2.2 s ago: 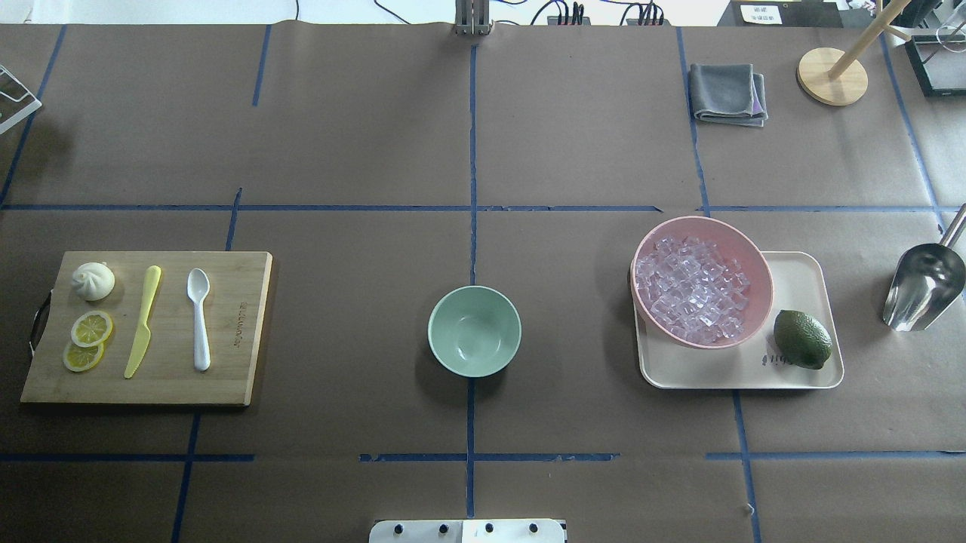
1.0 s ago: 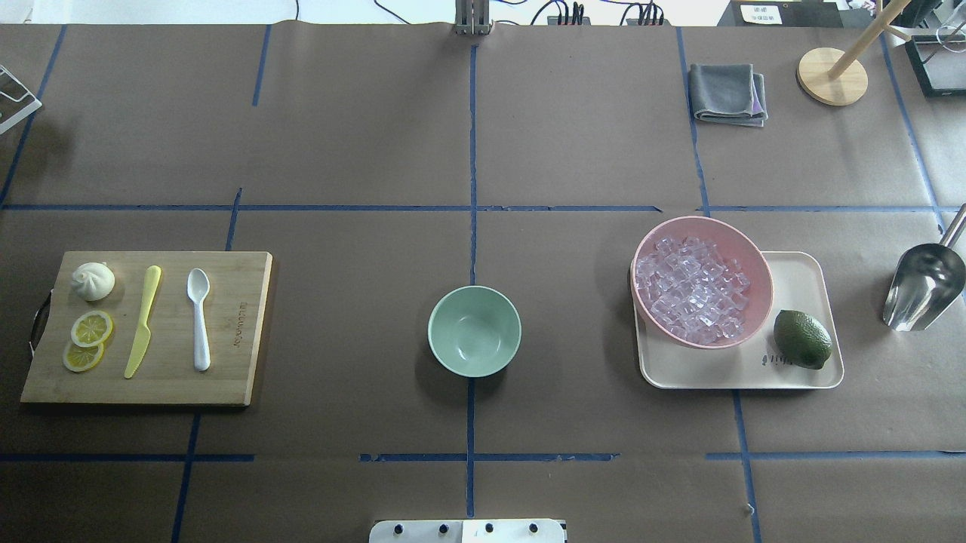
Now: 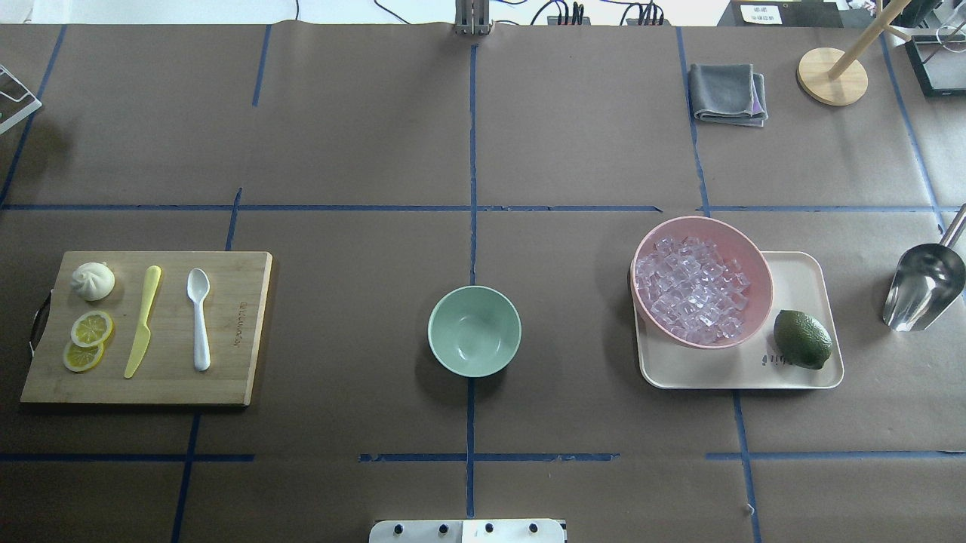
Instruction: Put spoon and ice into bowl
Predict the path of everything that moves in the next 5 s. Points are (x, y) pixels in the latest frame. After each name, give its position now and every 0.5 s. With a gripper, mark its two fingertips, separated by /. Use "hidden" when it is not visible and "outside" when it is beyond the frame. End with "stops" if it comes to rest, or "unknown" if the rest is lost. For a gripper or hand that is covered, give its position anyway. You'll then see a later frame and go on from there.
white plastic spoon: (199, 315) (199, 315) (199, 315) (199, 315) (199, 315) (199, 317) (195, 318) (231, 311) (274, 302) (343, 314) (428, 339)
robot's left gripper: outside (64, 276)/(130, 264) (134, 298)/(195, 285) (163, 318)/(220, 306) (171, 323)/(219, 313) (182, 322)/(213, 316) (193, 321)/(203, 319) (195, 320)/(204, 318) (238, 310)/(249, 307) (371, 334)/(382, 330) (454, 354)/(464, 351)

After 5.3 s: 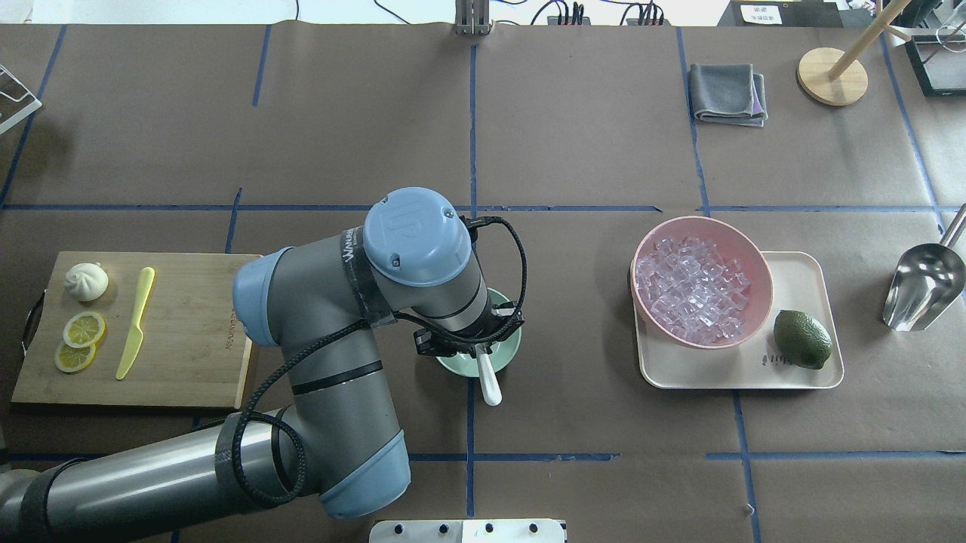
robot's left gripper: (474, 350)/(484, 347) (474, 349)/(486, 345) (448, 337)/(497, 322) (369, 306)/(438, 294) (242, 267)/(318, 265) (141, 215)/(225, 221) (81, 206)/(167, 215) (76, 208)/(162, 217) stops
robot's right gripper: outside (957, 181)/outside (894, 183)/(954, 195) (789, 197)/(850, 209) (719, 234)/(779, 250) (685, 270)/(743, 289) (676, 276)/(733, 294) (675, 279)/(727, 296) (675, 281)/(727, 298) (674, 290)/(726, 307) (676, 296)/(722, 310)

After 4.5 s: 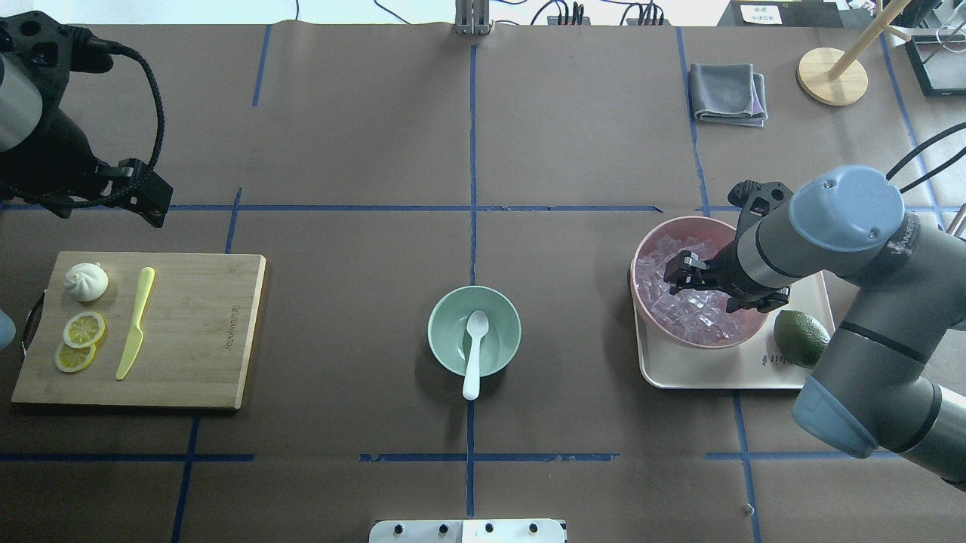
clear ice cube: (681, 287) (681, 287) (679, 282) (675, 274) hidden hidden hidden (469, 324) stops
robot's left gripper: (72, 210)/(158, 219) (71, 210)/(158, 219) (72, 211)/(158, 219) (64, 211)/(151, 219) outside/(71, 217) outside outside outside outside outside outside
robot's right gripper: (674, 290)/(726, 306) (675, 295)/(723, 310) (697, 299)/(712, 304) (667, 287)/(684, 292) (562, 300)/(578, 304) (491, 306)/(507, 309) (471, 308)/(487, 311) (456, 310)/(497, 315) (473, 283)/(539, 291) (621, 204)/(689, 200) (840, 153)/(904, 141)

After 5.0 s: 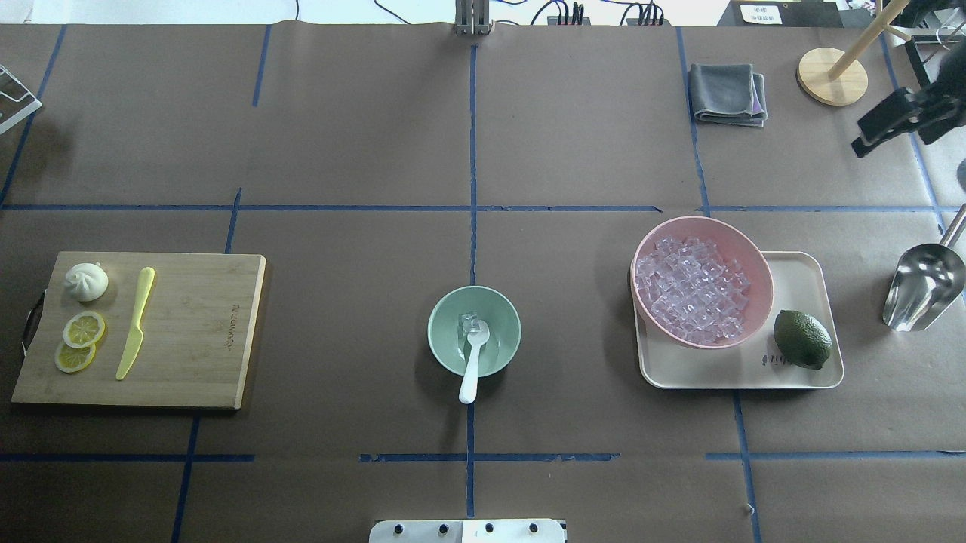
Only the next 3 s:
robot's right gripper: (852, 153)/(915, 141) outside outside outside outside stops

